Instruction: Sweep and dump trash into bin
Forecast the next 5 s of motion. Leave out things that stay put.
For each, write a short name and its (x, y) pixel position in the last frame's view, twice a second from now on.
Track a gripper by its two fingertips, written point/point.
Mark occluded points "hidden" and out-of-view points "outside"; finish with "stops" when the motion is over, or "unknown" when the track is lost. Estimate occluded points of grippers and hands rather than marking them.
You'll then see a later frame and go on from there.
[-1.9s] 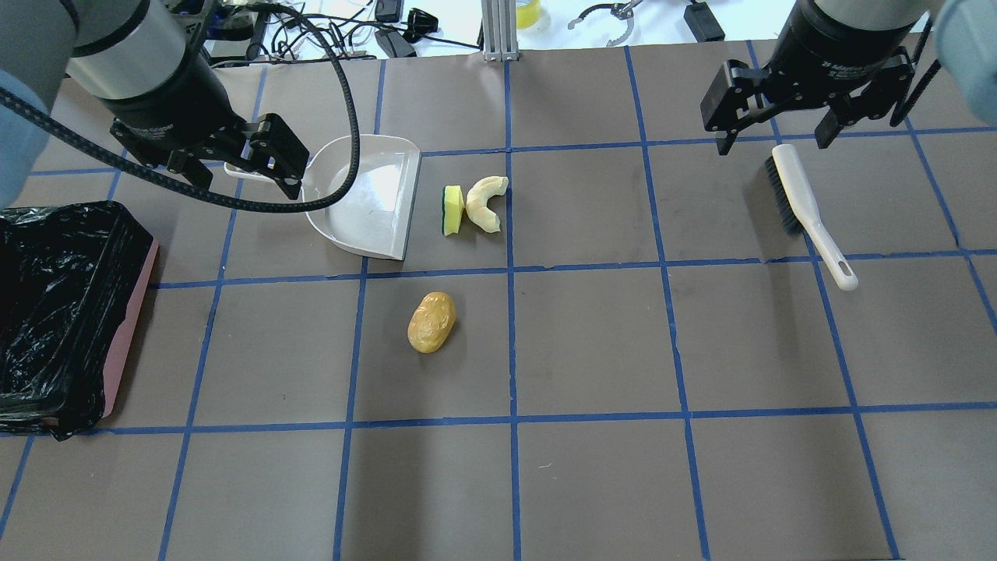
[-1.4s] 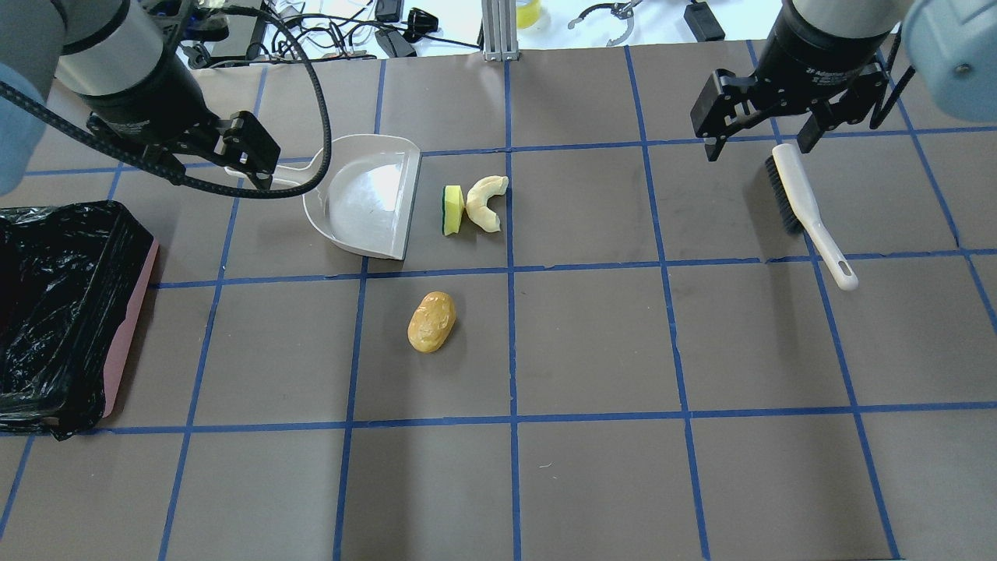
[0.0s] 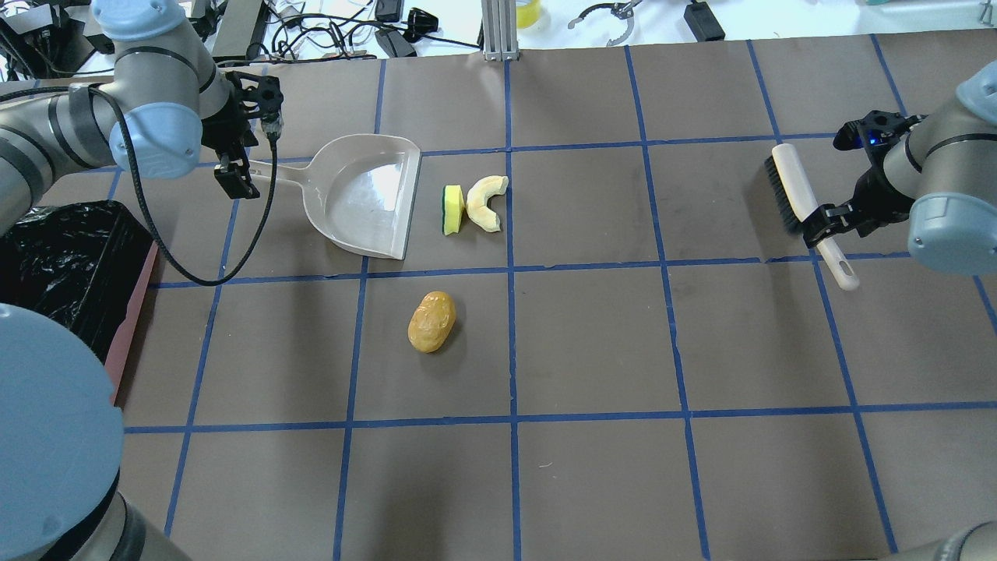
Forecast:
white hand brush with black bristles: (805, 210) (805, 210) (805, 210) (802, 209) (799, 209) (785, 176) (705, 182) (645, 199) (551, 239) (505, 246) (454, 240)
yellow-green sponge: (452, 209) (452, 209) (452, 209) (452, 209) (452, 209) (452, 209) (452, 209) (452, 209) (452, 209) (449, 208) (421, 205)
robot's left gripper: (255, 150)/(256, 197) (270, 153)/(256, 199) (277, 155)/(266, 201) (278, 153)/(270, 199) (272, 164)/(267, 193) (270, 168)/(267, 185) (270, 168)/(268, 185) (272, 174)/(269, 191) stops
robot's right gripper: (807, 244)/(855, 234) (806, 255)/(853, 246) (808, 260)/(844, 253) (817, 256)/(836, 252) (815, 248)/(831, 245) (797, 225)/(814, 223) (711, 226)/(729, 226) (605, 258)/(622, 261) (539, 282)/(556, 285) (498, 288)/(514, 291) (449, 280)/(464, 284)

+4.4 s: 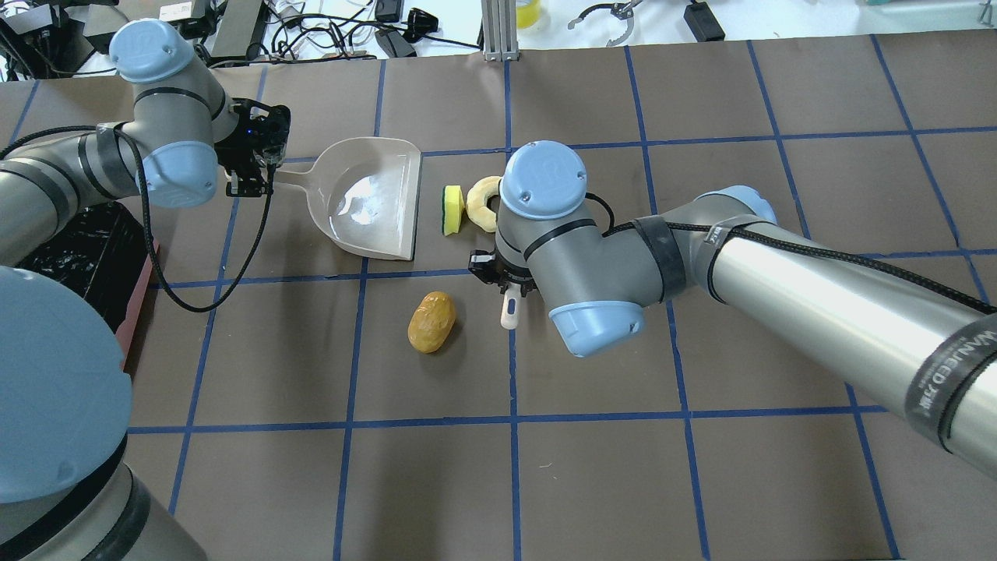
white dustpan: (354, 195) (354, 195) (354, 195) (354, 195) (352, 197) (335, 219) (321, 237) (322, 237) (327, 230) (337, 217) (346, 216)
white hand brush with black bristles: (511, 246) (459, 241) (422, 237) (393, 233) (372, 229) (416, 211) (452, 198) (454, 205) (448, 208) (433, 205) (420, 196)
yellow-green sponge: (452, 209) (424, 205) hidden hidden hidden hidden (321, 242) (323, 244) (329, 237) (339, 224) (348, 223)
pale curved banana-like piece: (486, 203) hidden hidden hidden (414, 189) (406, 206) (401, 220) (404, 219) (403, 214) (400, 207) hidden
robot's left gripper: (273, 176)/(270, 193) (274, 177)/(271, 194) (274, 177)/(271, 194) (274, 177)/(271, 194) (273, 176)/(270, 193) (258, 177)/(255, 195) (229, 221)/(225, 240) (226, 231)/(223, 250) (239, 219)/(238, 237) (252, 212)/(251, 229) (268, 203)/(266, 220)
robot's right gripper: (502, 288)/(518, 291) (455, 281)/(471, 285) (392, 277)/(408, 282) (341, 267)/(357, 274) (339, 263)/(355, 269) (401, 241)/(418, 244) (450, 248)/(468, 249) (449, 251)/(465, 251) (445, 248)/(461, 248) (421, 245)/(437, 247) (386, 238)/(402, 243)

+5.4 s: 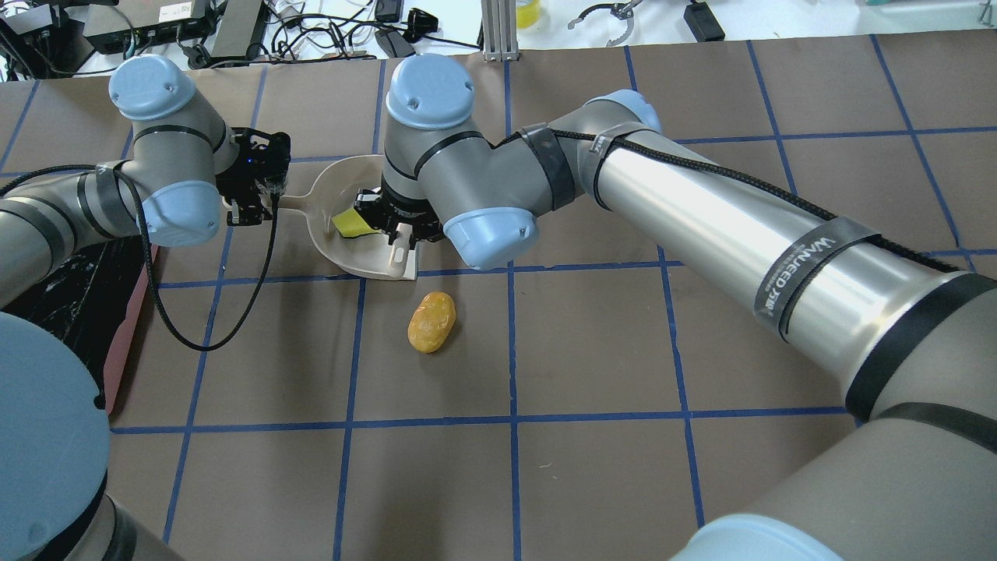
white dustpan: (354, 215) (354, 215) (354, 215) (354, 215) (354, 215) (354, 215) (354, 215) (351, 214) (346, 211) (344, 245) (344, 296)
white hand brush with black bristles: (410, 189) (449, 198) (465, 205) (436, 207) (417, 208) (426, 201) (423, 217) (428, 214) (436, 200) (461, 237) (494, 300)
yellow-green sponge: (355, 221) (356, 220) (356, 220) (356, 220) (355, 220) (356, 220) (356, 220) (347, 223) (335, 227) (329, 261) (328, 308)
pale curved banana-like piece: hidden hidden (404, 198) (400, 198) hidden (398, 197) (395, 199) (380, 200) (358, 201) (350, 232) (349, 278)
robot's left gripper: (271, 202)/(269, 219) (272, 201)/(271, 219) (273, 203)/(271, 220) (273, 203)/(271, 221) (273, 203)/(271, 221) (273, 203)/(272, 221) (273, 203)/(272, 220) (274, 203)/(272, 220) (270, 199)/(268, 217) (253, 211)/(248, 230) (255, 275)/(249, 295)
robot's right gripper: (392, 240)/(409, 244) (459, 242)/(476, 242) (455, 251)/(472, 252) (418, 256)/(435, 259) (385, 249)/(402, 255) (424, 241)/(441, 244) (426, 259)/(443, 262) (378, 264)/(394, 269) (398, 255)/(415, 259) (473, 271)/(492, 274) (488, 359)/(507, 362)

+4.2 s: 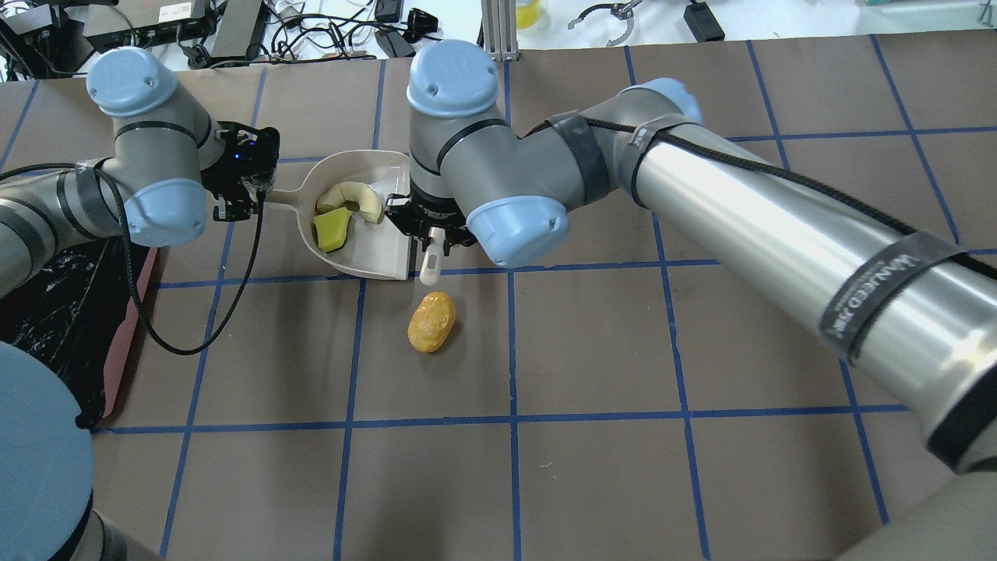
white dustpan: (344, 210) (344, 262) (344, 311) (340, 330) (343, 330) (343, 327) (335, 308) (337, 303) (313, 257) (199, 235) (75, 230)
white hand brush with black bristles: (439, 195) (472, 258) (501, 320) (464, 359) (425, 374) (405, 376) (384, 355) (437, 317) (507, 253) (639, 198) (768, 164)
yellow-green sponge: (330, 229) (329, 276) (327, 322) (325, 343) (327, 343) (327, 340) hidden (324, 316) (300, 275) (191, 257) (109, 245)
pale curved banana-like piece: (351, 201) (350, 247) (349, 293) (345, 311) (346, 310) (343, 307) (335, 289) (337, 283) (316, 241) (208, 222) (85, 219)
orange-yellow potato: (432, 321) (432, 321) (432, 321) (427, 318) (405, 303) (394, 298) (380, 271) hidden (355, 210) (244, 186) (115, 177)
robot's left gripper: (264, 196)/(261, 214) (253, 232)/(248, 251) (255, 289)/(248, 310) (252, 304)/(247, 324) (253, 305)/(248, 325) (250, 295)/(246, 316) (247, 287)/(243, 307) (250, 282)/(247, 303) (225, 255)/(224, 276) (122, 234)/(121, 255) outside
robot's right gripper: (424, 248)/(441, 251) (488, 303)/(508, 306) (472, 378)/(491, 381) (442, 403)/(461, 406) (403, 418)/(421, 422) (350, 414)/(368, 420) (357, 398)/(375, 403) (416, 364)/(435, 367) (494, 309)/(512, 309) (630, 230)/(649, 229) (782, 206)/(801, 205)

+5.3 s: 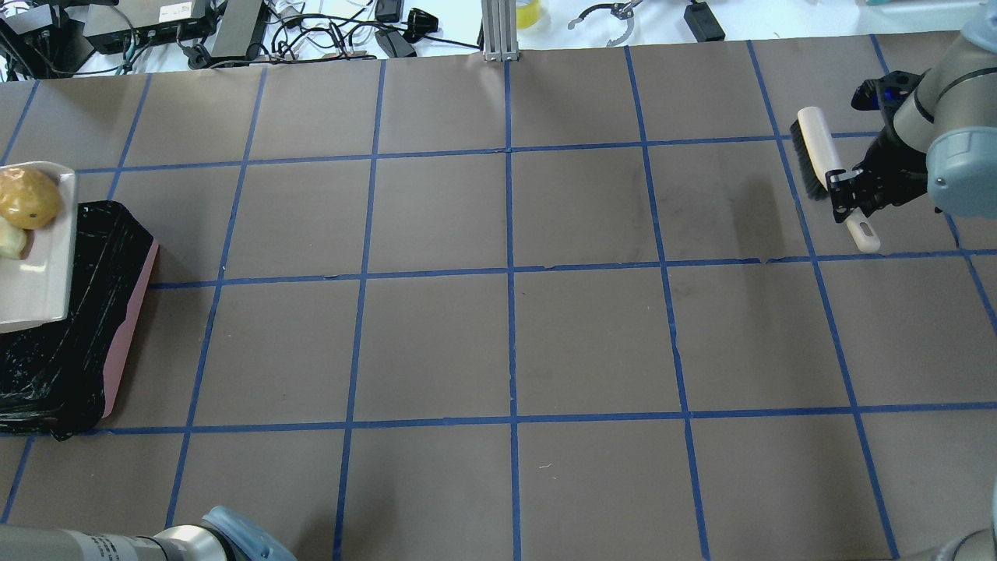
white dustpan: (0, 251) (0, 277) hidden hidden hidden hidden hidden (132, 62) (218, 94) (322, 135) (347, 171)
white hand brush with black bristles: (830, 175) (835, 183) (826, 194) (819, 200) (815, 202) (802, 203) (790, 206) stops
pale curved banana-like piece: (3, 238) hidden (58, 274) (67, 267) stops
orange-yellow potato: (27, 198) hidden (94, 257) stops
robot's left gripper: outside outside outside outside outside outside outside outside (112, 15)/(108, 39) (226, 107)/(224, 126) (265, 154)/(262, 171)
robot's right gripper: (832, 216)/(850, 216) (839, 228)/(857, 227) (828, 242)/(846, 242) (824, 244)/(842, 244) (818, 245)/(836, 245) (799, 244)/(816, 244) (793, 248)/(809, 248) (783, 244)/(820, 245) (785, 216)/(841, 216) (771, 186)/(834, 185) (737, 183)/(806, 183)

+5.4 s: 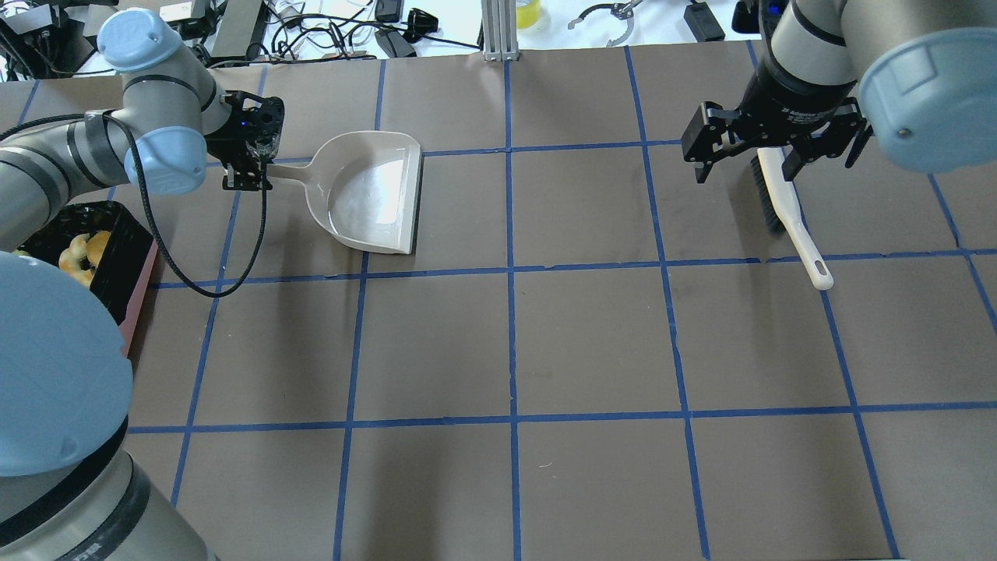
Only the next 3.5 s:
robot's left gripper: (272, 170)/(269, 187) (290, 146)/(288, 192) (284, 128)/(304, 182) (231, 161)/(292, 199) (194, 177)/(279, 175) (183, 184)/(272, 168) stops
robot's right gripper: (701, 177)/(780, 176) (676, 160)/(762, 158) (684, 167)/(776, 164) (685, 166)/(776, 163) (683, 171)/(772, 169) (683, 179)/(772, 177) stops

